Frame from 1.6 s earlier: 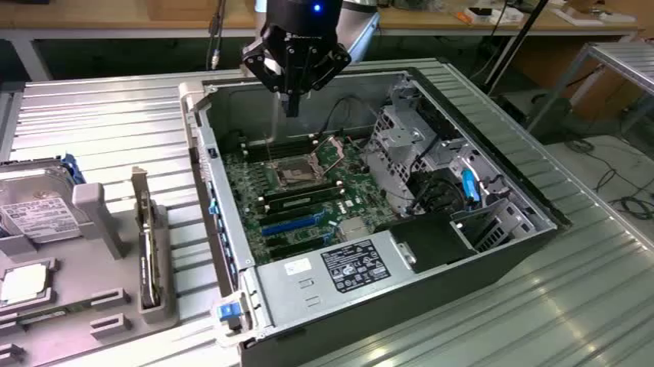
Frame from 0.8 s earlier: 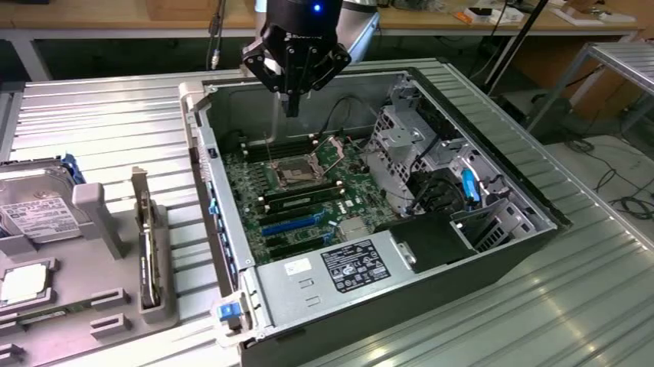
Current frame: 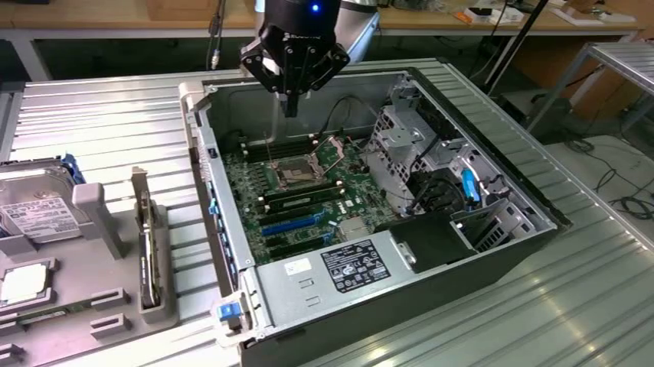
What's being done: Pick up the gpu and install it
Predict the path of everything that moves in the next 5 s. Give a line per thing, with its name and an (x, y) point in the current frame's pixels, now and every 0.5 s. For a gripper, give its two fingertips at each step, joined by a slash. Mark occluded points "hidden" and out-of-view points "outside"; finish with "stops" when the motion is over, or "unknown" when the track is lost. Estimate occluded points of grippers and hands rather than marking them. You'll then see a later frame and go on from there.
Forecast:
gripper: (291, 111)/(291, 111) (287, 112)/(287, 112) (282, 112)/(282, 112) (278, 113)/(277, 113) (274, 113)/(274, 113) (270, 114)/(270, 114) (267, 114)/(266, 114) (262, 115)/(262, 115) (258, 116)/(257, 116) (252, 116)/(252, 116) (248, 117)/(248, 117)

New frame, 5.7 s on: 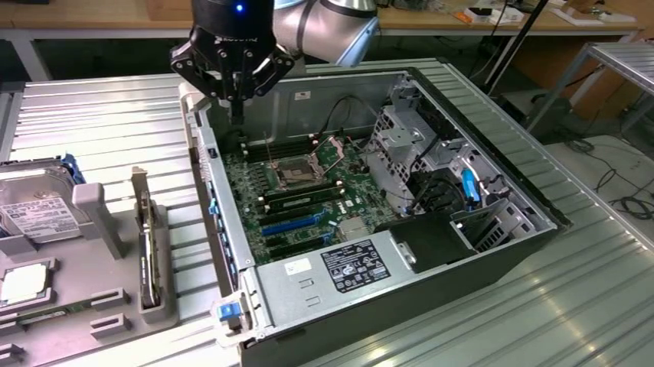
gripper: (240, 118)/(239, 118) (236, 118)/(235, 118) (230, 119)/(230, 119) (226, 120)/(225, 120) (221, 120)/(221, 120) (215, 121)/(214, 121) (210, 122)/(209, 122) (204, 122)/(203, 122) (198, 123)/(197, 123) (192, 124)/(191, 124) (188, 124)/(187, 124)

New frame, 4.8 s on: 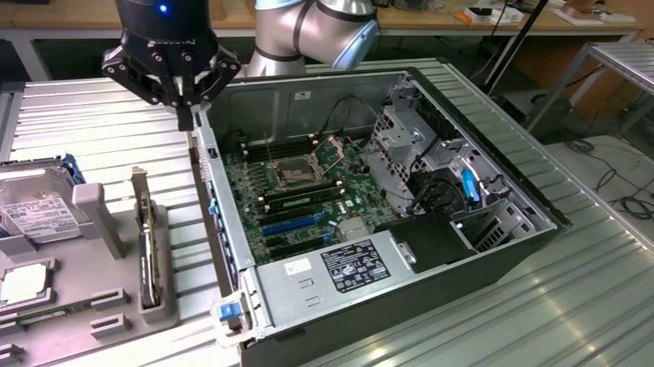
gripper: (189, 124)/(189, 124) (184, 125)/(184, 125) (178, 126)/(177, 126) (172, 126)/(172, 126) (162, 128)/(162, 128) (155, 129)/(155, 129) (145, 130)/(145, 130) (136, 132)/(136, 132) (122, 135)/(122, 135) (112, 137)/(112, 137) (108, 139)/(107, 139)

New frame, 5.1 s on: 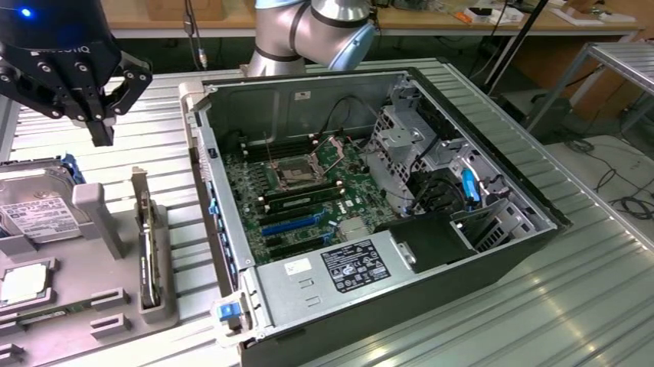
gripper: (108, 139)/(107, 139) (107, 139)/(106, 139) (104, 139)/(104, 139) (104, 139)/(104, 139) (104, 139)/(104, 139) (114, 138)/(94, 140) (118, 138)/(90, 140) (118, 138)/(90, 140) (118, 140)/(90, 142) (119, 145)/(90, 147) (119, 149)/(90, 152)

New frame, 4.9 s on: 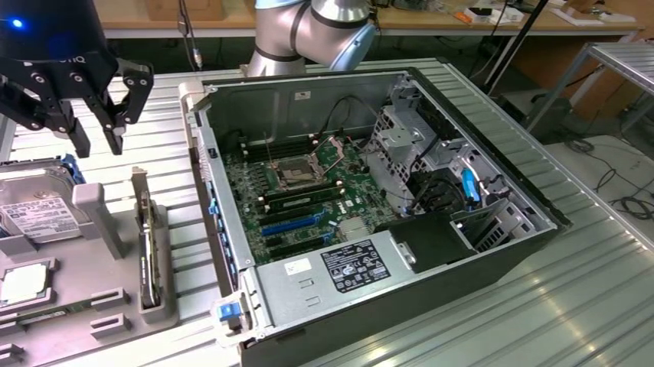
gripper: (119, 148)/(90, 151) (119, 152)/(90, 155) (119, 158)/(90, 161) (120, 163)/(89, 166) (120, 173)/(89, 176) (120, 178)/(89, 182) (121, 186)/(89, 190) (121, 191)/(89, 196) (122, 197)/(89, 201) (122, 199)/(89, 204) (123, 202)/(91, 206)

